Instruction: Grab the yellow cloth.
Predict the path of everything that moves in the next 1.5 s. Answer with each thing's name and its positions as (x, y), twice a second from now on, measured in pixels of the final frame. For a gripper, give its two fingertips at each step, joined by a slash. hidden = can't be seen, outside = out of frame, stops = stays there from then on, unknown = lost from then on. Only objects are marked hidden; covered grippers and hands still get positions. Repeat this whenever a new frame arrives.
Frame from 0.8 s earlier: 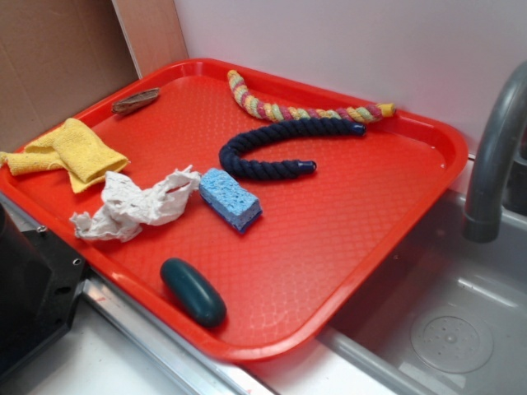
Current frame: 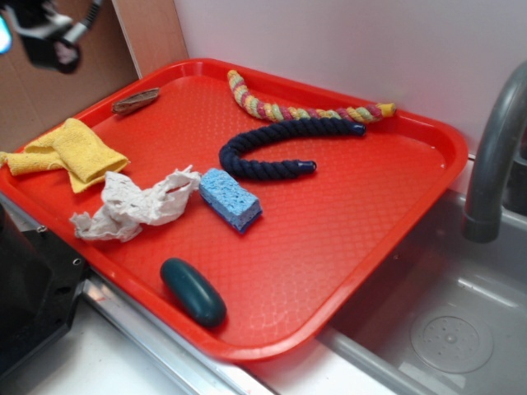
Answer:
robot's right gripper: outside/(55, 63) (44, 112)/(106, 100) (57, 171)/(107, 157) (103, 158)/(125, 153)

